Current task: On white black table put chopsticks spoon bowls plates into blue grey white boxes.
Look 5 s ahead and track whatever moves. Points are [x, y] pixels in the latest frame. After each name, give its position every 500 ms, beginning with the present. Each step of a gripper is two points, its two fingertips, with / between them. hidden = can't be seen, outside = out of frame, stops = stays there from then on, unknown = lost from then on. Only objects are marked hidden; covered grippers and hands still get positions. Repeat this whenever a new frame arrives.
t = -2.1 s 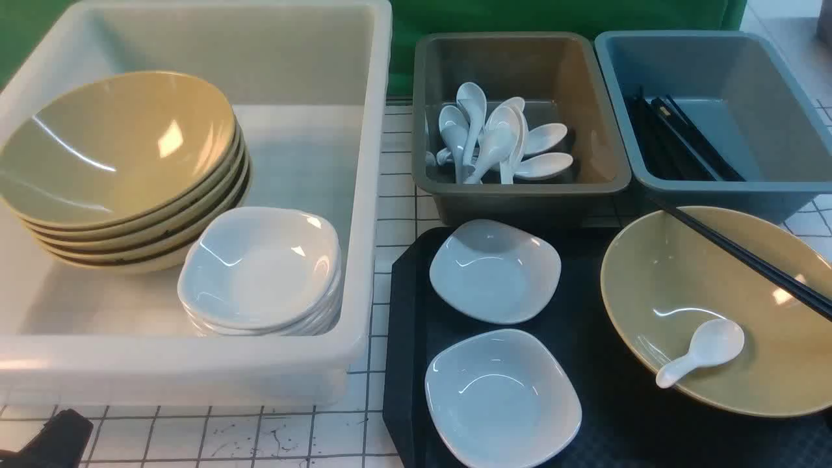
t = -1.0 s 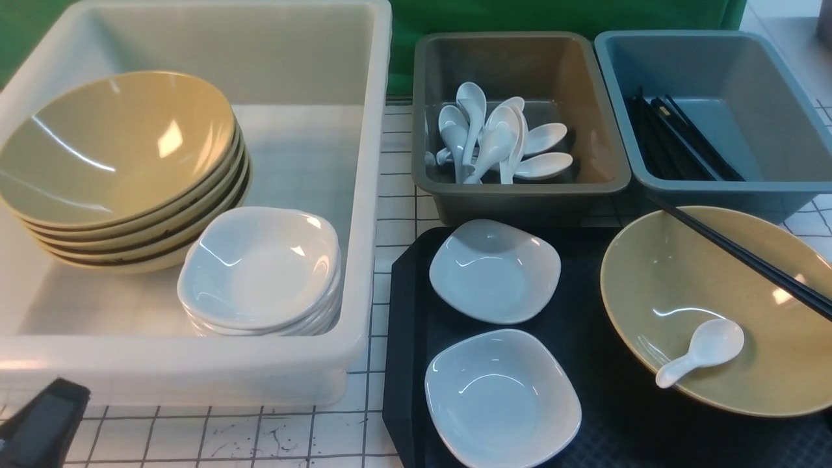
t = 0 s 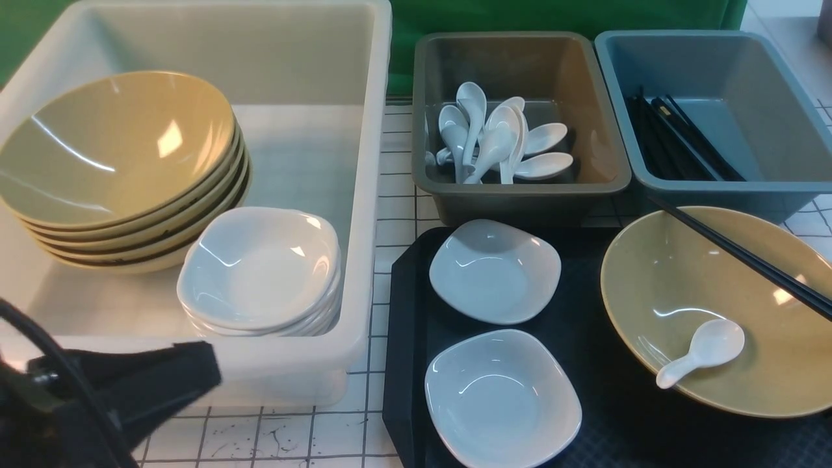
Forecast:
black chopsticks: [753, 261] [753, 261] [753, 261] [753, 261] [753, 261] [760, 256] [767, 171] [740, 98] [700, 131] [688, 138] [688, 138]
robot's left gripper: [203, 364]/[203, 364] [318, 296]/[318, 296] [395, 294]/[395, 294] [397, 299]/[397, 299] [397, 300]/[397, 300] [397, 300]/[397, 300] [401, 169]/[402, 169] [367, 12]/[367, 12] [379, 128]/[379, 128] [378, 265]/[378, 265] [381, 284]/[381, 285]
robot's right gripper: outside outside [774, 284]/[790, 270] [743, 255]/[778, 214] [748, 276]/[784, 240] [760, 285]/[771, 271] [774, 177]/[784, 173] [706, 46]/[713, 46] [679, 88]/[712, 91] [720, 36]/[732, 36] [701, 289]/[760, 303]

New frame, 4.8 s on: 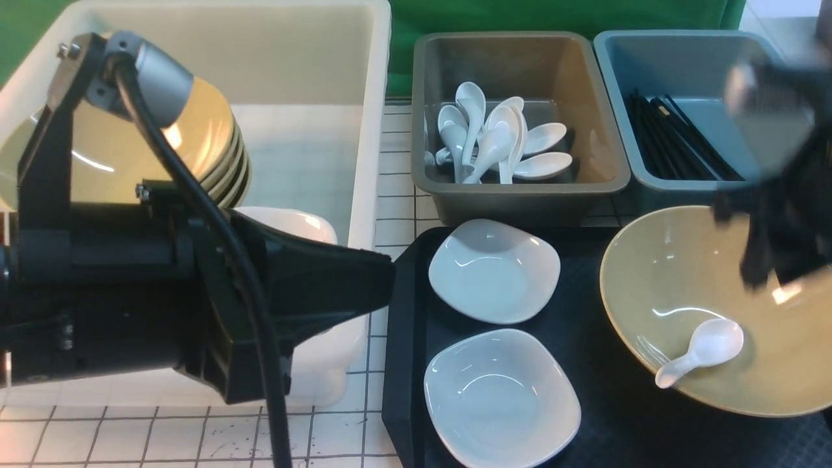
white soup spoon: [705, 350] [705, 350] [702, 360] [742, 245] [588, 104] [520, 113] [516, 122] stops
large tan bowl: [731, 311] [731, 311] [731, 311] [731, 311] [731, 311] [731, 311] [731, 311] [731, 311] [726, 301] [704, 254] [317, 75]
robot's left gripper: [379, 279]/[379, 279] [389, 286]/[389, 287] [389, 286]/[389, 286] [389, 279]/[389, 279] [354, 125]/[354, 125] [378, 183]/[378, 183] [376, 260]/[376, 260] [351, 256]/[351, 257] [350, 257]/[350, 257] [282, 261]/[282, 261] outside
robot's right gripper: [730, 232]/[761, 234] [655, 310]/[716, 330] [667, 332]/[694, 337] [713, 265]/[736, 263] [545, 54]/[562, 52] [512, 82]/[543, 77] [601, 13]/[609, 10] [657, 312]/[684, 291] [602, 363]/[636, 328] [633, 313]/[638, 309] [167, 40]/[168, 31]

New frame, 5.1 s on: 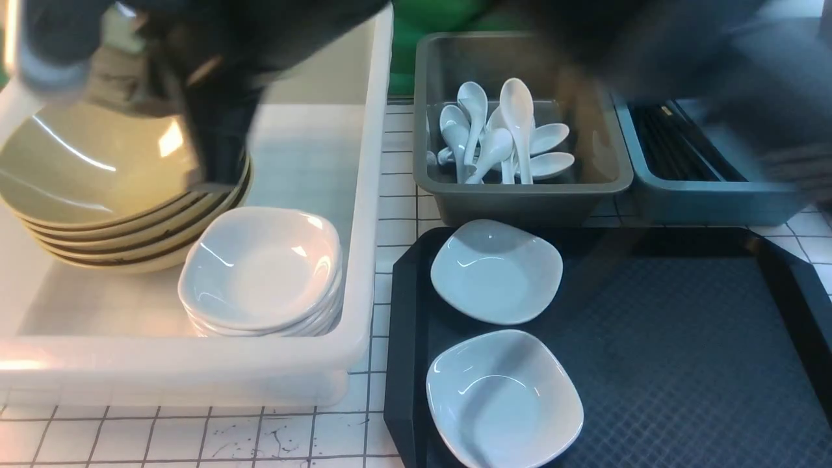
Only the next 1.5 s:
large tan bowl: [221, 32] [107, 68] [111, 110] [114, 135]
robot's right gripper: [121, 40]/[122, 32] [116, 143]/[116, 137] [100, 159]/[104, 105] [120, 72]/[146, 6]

